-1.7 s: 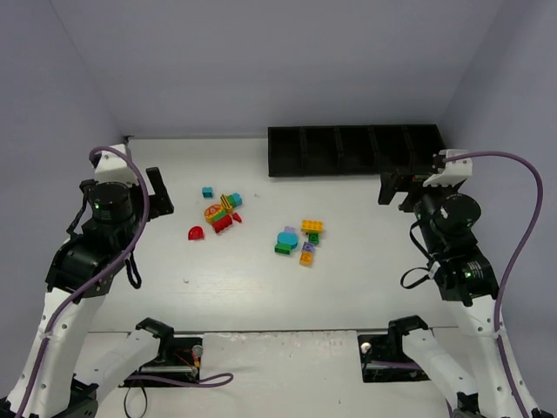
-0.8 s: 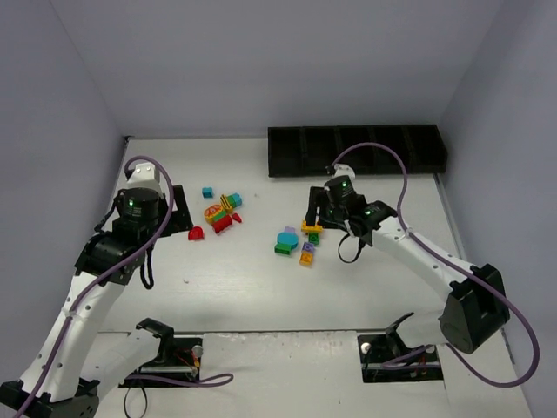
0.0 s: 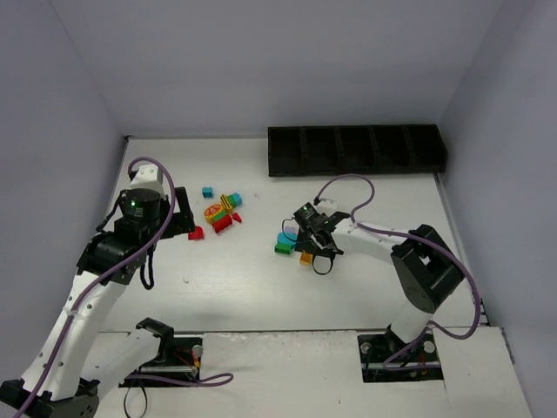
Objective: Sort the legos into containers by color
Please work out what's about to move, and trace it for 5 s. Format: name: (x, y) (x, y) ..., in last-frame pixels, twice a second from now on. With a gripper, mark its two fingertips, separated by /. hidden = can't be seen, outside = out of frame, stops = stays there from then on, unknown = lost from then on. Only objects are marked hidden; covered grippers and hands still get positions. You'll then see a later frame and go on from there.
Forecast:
robot's left gripper: (159, 219)/(192, 214) (159, 219)/(192, 214) (165, 221)/(197, 217) (169, 226)/(200, 222) (181, 235)/(210, 230) (188, 231)/(216, 227) (189, 230)/(218, 226) (213, 229)/(241, 229) (258, 231)/(285, 237) (278, 238)/(302, 247) (280, 238)/(300, 244)
robot's right gripper: (302, 251)/(315, 254) (305, 248)/(312, 250) (290, 156)/(298, 156) (273, 146)/(280, 145) (271, 147)/(285, 143) (286, 178)/(307, 173) (294, 256)/(314, 250) (294, 254)/(313, 250) (327, 219)/(350, 225) (334, 218)/(357, 226) (332, 221)/(355, 228)

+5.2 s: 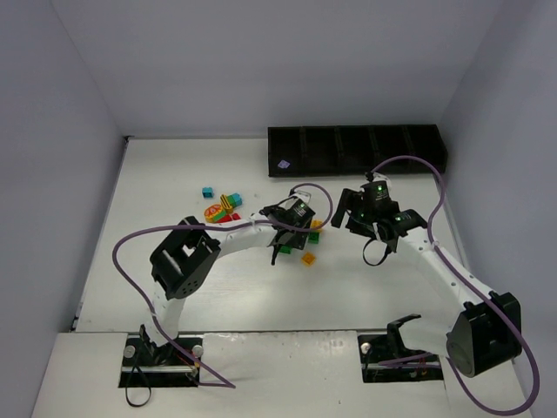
lavender square brick: hidden hidden (282, 222) (281, 222) (280, 221) (281, 221) (289, 211) (295, 173) (294, 154) (291, 156) (289, 156)
teal oval brick: hidden hidden (274, 230) (273, 229) (272, 228) (273, 229) (270, 234) (258, 235) (251, 234) (251, 232) (255, 228)
robot's left gripper: (284, 238)/(299, 242) (271, 216)/(286, 226) (270, 220)/(282, 235) (269, 221)/(280, 236) (268, 219)/(279, 234) (267, 219)/(279, 234) (262, 226)/(274, 241) (250, 225)/(264, 238) (242, 229)/(257, 240) (244, 229)/(258, 241) (253, 218)/(266, 231)
robot's right gripper: (332, 222)/(354, 229) (315, 203)/(328, 204) (283, 204)/(295, 203) (274, 213)/(284, 212) (272, 217)/(279, 216) (272, 217)/(276, 217) (290, 203)/(293, 203) (292, 155)/(297, 156) (288, 147)/(294, 148) (277, 147)/(293, 147) (275, 173)/(285, 172)

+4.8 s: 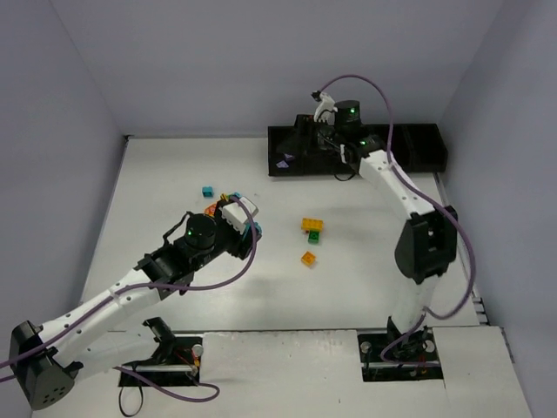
teal oval brick: (252, 229) (259, 227) (265, 225) (264, 221) hidden (269, 222) (274, 216) (277, 212) (278, 211) (279, 210) (287, 201)
robot's left gripper: (246, 221)/(260, 233) (258, 213)/(270, 228) (261, 214)/(272, 229) (263, 211)/(274, 226) (264, 211)/(275, 226) (259, 207)/(276, 229) (250, 206)/(267, 230) (257, 212)/(273, 235) (262, 206)/(279, 225) (268, 210)/(276, 219) (270, 209)/(278, 218)
robot's right gripper: (277, 150)/(289, 149) (268, 200)/(277, 199) (263, 209)/(271, 207) (262, 218)/(271, 216) (265, 219)/(268, 219) (266, 219)/(270, 218) (275, 208)/(278, 207) (275, 208)/(278, 208) (276, 208)/(279, 207) (276, 206)/(280, 206) (280, 203)/(283, 203)

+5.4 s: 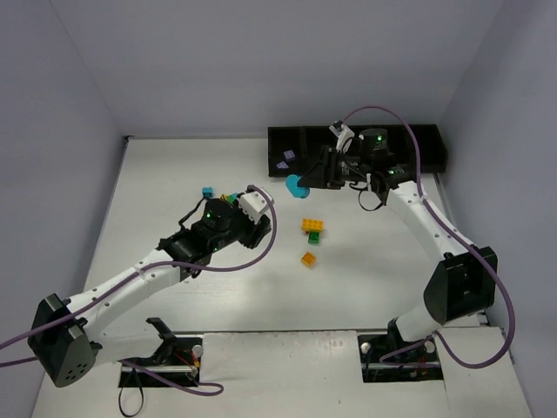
teal oval brick: (298, 186) (318, 145) (319, 159) hidden (323, 159) hidden hidden hidden (323, 159) stops
green rectangular brick: hidden (257, 228) (252, 226) hidden (263, 225) hidden hidden hidden (349, 150) (352, 158) hidden
robot's left gripper: (262, 217)/(270, 226) (253, 219)/(262, 227) (248, 221)/(257, 230) (254, 224)/(261, 234) (259, 215)/(267, 226) (263, 216)/(271, 226) (264, 215)/(271, 226) (236, 206)/(260, 223) (214, 222)/(240, 230) (211, 227)/(237, 233) (203, 223)/(231, 229)
robot's right gripper: (298, 184)/(302, 184) (316, 141)/(322, 142) (310, 145)/(327, 147) (290, 159)/(302, 157) (264, 216)/(272, 211) (258, 225)/(265, 220) (258, 223)/(262, 222) (310, 174)/(316, 175) (352, 131)/(359, 133) (348, 139)/(361, 142) (329, 165)/(345, 167)

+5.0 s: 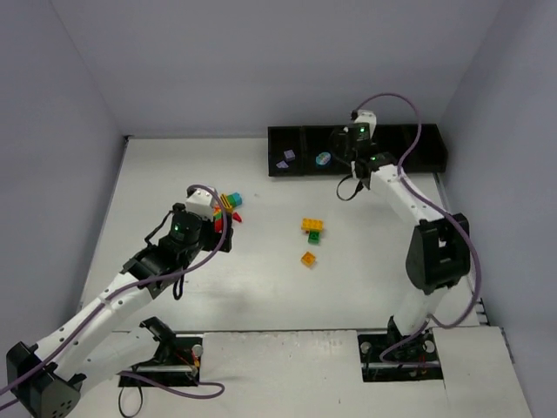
green square brick: (313, 238) (313, 238) hidden hidden hidden hidden hidden hidden (350, 148) (346, 144) (346, 144)
robot's left gripper: (204, 224)/(232, 229) (204, 220)/(232, 225) (205, 221)/(233, 226) (206, 221)/(233, 226) (206, 221)/(234, 226) (206, 221)/(234, 226) (204, 221)/(231, 225) (205, 221)/(232, 226) (204, 221)/(231, 226) (205, 226)/(232, 229) (203, 219)/(231, 211)
robot's right gripper: (334, 159)/(351, 161) (306, 248)/(322, 250) (302, 246)/(315, 248) (307, 233)/(317, 235) (308, 231)/(324, 232) (305, 229)/(311, 228) (330, 174)/(337, 174) (358, 142)/(364, 144) (347, 134)/(361, 137) (343, 149)/(353, 150) (331, 192)/(344, 194)

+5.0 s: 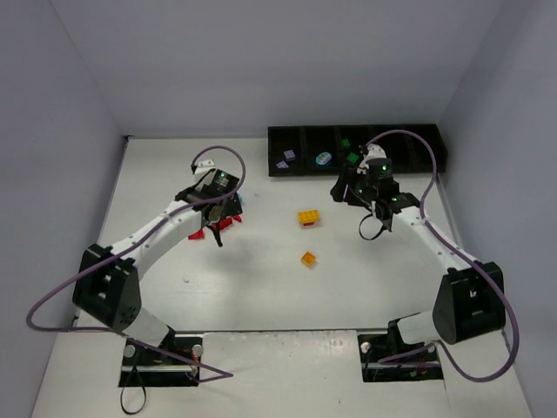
small orange square brick: (308, 259) (308, 259) (308, 259) (308, 259) (308, 259) (308, 259) (308, 259) (308, 259) (323, 236) (342, 207) hidden
orange, green and red brick stack: (218, 218) (218, 218) (218, 218) (218, 218) (218, 219) hidden (211, 229) stops
robot's left gripper: (203, 219)/(231, 210) (208, 235)/(233, 223) (209, 232)/(233, 220) (211, 232)/(233, 220) (214, 229)/(228, 222) (205, 239)/(220, 234) (208, 239)/(227, 234) (207, 240)/(230, 234) (203, 227)/(230, 220) (187, 213)/(217, 208) (185, 216)/(215, 213)
robot's right gripper: (331, 192)/(344, 194) (334, 199)/(347, 201) (333, 204)/(346, 206) (332, 206)/(345, 208) (331, 212)/(344, 213) (329, 212)/(341, 214) (327, 215)/(340, 216) (311, 226)/(325, 226) (299, 260)/(318, 258) (308, 250)/(318, 249) (387, 127)/(397, 133)

